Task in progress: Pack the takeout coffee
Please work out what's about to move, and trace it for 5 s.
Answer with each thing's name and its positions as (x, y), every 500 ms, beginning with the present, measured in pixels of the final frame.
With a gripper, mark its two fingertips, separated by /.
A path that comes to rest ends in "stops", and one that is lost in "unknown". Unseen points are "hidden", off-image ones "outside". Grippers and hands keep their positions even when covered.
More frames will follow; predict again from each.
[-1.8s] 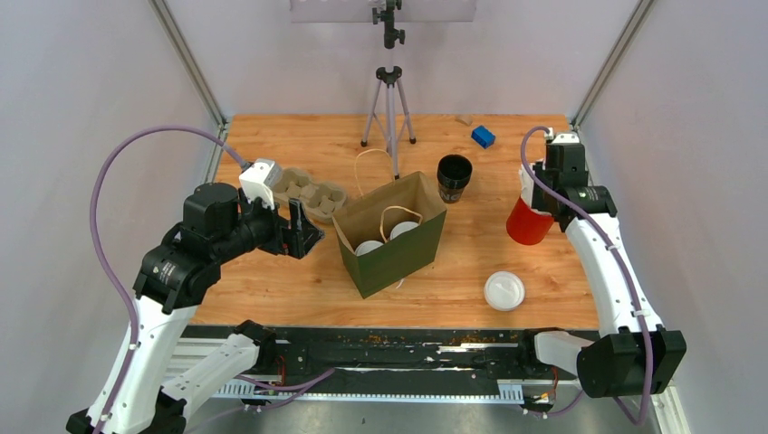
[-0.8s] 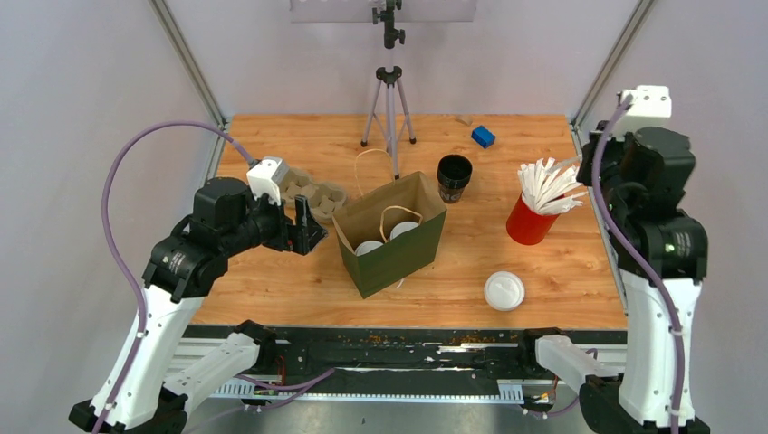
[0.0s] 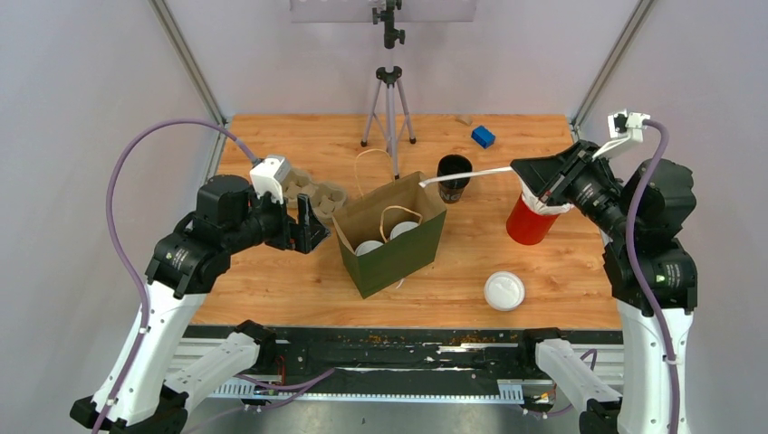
white wrapped straw: (470, 175) (432, 186) (398, 211) (416, 215) stops
robot's right gripper: (515, 160)/(517, 160) (473, 164)/(475, 164) (423, 180)/(427, 181) (462, 164)/(475, 165) (525, 184)/(539, 184) (529, 205)/(540, 203) (533, 200)/(537, 199) (552, 186)/(555, 185) (579, 162)/(583, 162) (572, 183)/(576, 182) (571, 167)/(574, 167)

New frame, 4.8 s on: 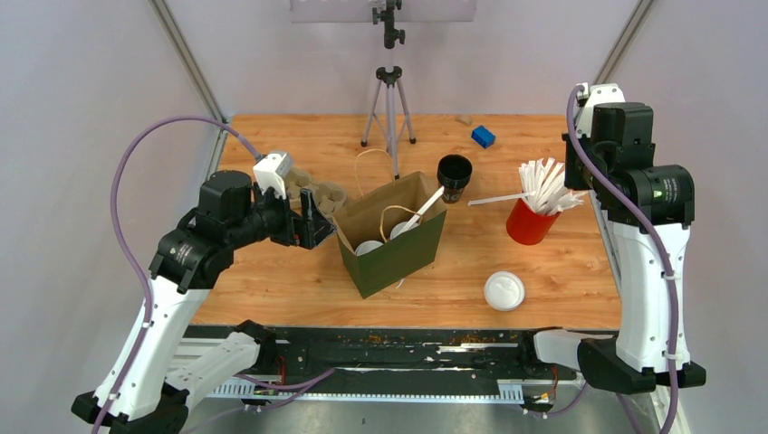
robot's left gripper: (304, 219)/(334, 226) (304, 219)/(334, 227) (301, 220)/(331, 227) (299, 221)/(330, 228) (300, 221)/(332, 228) (301, 221)/(332, 228) (297, 222)/(328, 230) (281, 219)/(315, 230) (272, 215)/(307, 225) stops
robot's right gripper: (575, 169)/(579, 169) (548, 182)/(552, 182) (542, 184)/(545, 184) (570, 156)/(575, 156) (592, 151)/(597, 151) (524, 182)/(536, 181) (482, 177)/(491, 168) (495, 199)/(501, 184) (505, 204)/(508, 189) (509, 206)/(511, 198) (512, 193)/(513, 192)

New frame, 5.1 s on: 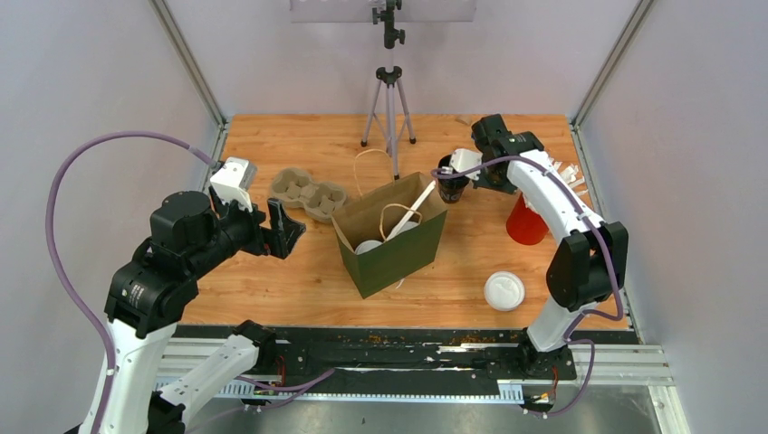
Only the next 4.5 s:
white wrapped straw: hidden hidden hidden (425, 157) (399, 194) (380, 212) (397, 225) (399, 222) stops
robot's left gripper: (268, 214)/(304, 224) (270, 216)/(305, 226) (273, 214)/(308, 223) (276, 212)/(311, 221) (278, 212)/(312, 220) (273, 212)/(308, 219) (272, 211)/(307, 218) (268, 189)/(304, 198) (269, 212)/(303, 221) (270, 213)/(303, 220)
robot's right gripper: (512, 187)/(513, 186) (509, 149)/(510, 147) (482, 139)/(482, 137) (475, 175)/(476, 174) (440, 189)/(440, 187) (418, 193)/(412, 179) (419, 186)/(417, 161) (430, 187)/(464, 149) (446, 216)/(482, 212) (460, 206)/(498, 206)

